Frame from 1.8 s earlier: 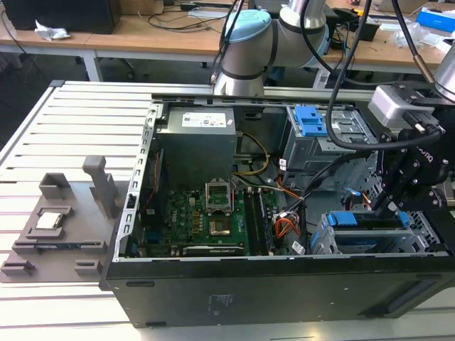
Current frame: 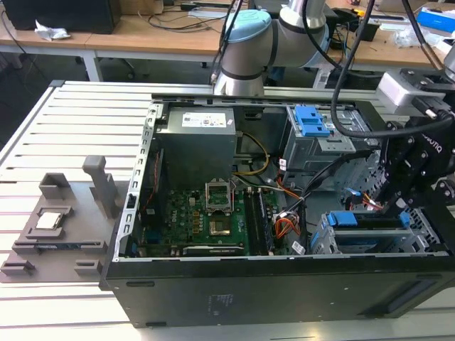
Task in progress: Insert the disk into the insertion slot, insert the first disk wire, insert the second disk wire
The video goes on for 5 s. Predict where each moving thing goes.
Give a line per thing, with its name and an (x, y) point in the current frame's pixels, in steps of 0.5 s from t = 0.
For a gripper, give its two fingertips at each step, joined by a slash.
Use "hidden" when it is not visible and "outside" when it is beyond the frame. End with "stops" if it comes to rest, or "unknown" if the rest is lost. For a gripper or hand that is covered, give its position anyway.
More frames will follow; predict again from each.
gripper: (386, 196)/(394, 208) (388, 191)/(395, 202) (395, 188)/(395, 189) (398, 184)/(398, 184) (398, 184)/(399, 184) (398, 184)/(399, 184) (394, 178)/(403, 189) (393, 178)/(402, 190) (389, 178)/(397, 189) (384, 174)/(392, 185) (379, 173)/(386, 184)

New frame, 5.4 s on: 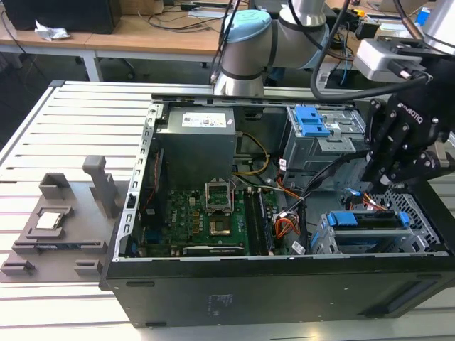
gripper: (370, 177)/(377, 188) (362, 181)/(369, 191) (357, 186)/(364, 196) (354, 187)/(361, 197) (353, 189)/(360, 199) (353, 191)/(360, 201) (355, 193)/(359, 199) (356, 195)/(357, 197) (356, 195)/(358, 197) (358, 196)/(360, 199) (361, 196)/(362, 198)

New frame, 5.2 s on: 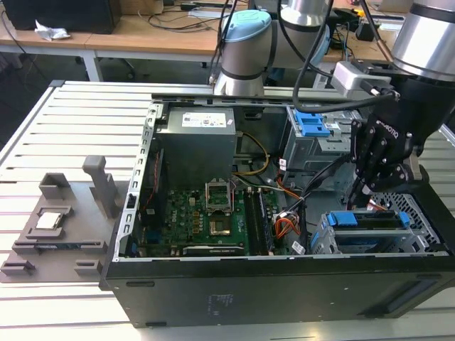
blue SATA data cable with black connector: (352, 199) (352, 201) (354, 203) (356, 205) (358, 206) (359, 206) (361, 207) stops
gripper: (360, 195)/(362, 198) (360, 197)/(362, 199) (362, 201)/(364, 204) (363, 201)/(364, 204) (367, 205)/(369, 207) (368, 203)/(369, 206) (369, 204)/(371, 207) (371, 205)/(372, 208) stops

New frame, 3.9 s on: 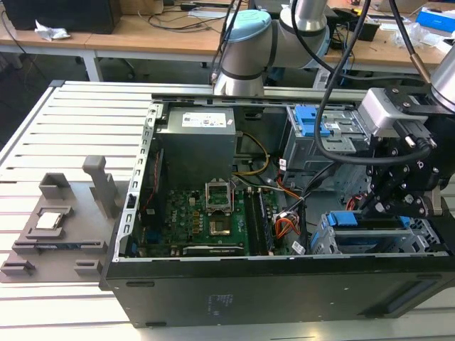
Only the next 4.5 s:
gripper: (372, 206)/(373, 209) (372, 207)/(373, 210) (373, 207)/(375, 210) (372, 206)/(373, 209) (371, 205)/(372, 208) (371, 208)/(373, 211) (371, 209)/(373, 212) (370, 207)/(374, 214) (377, 194)/(381, 201) (380, 187)/(381, 187)

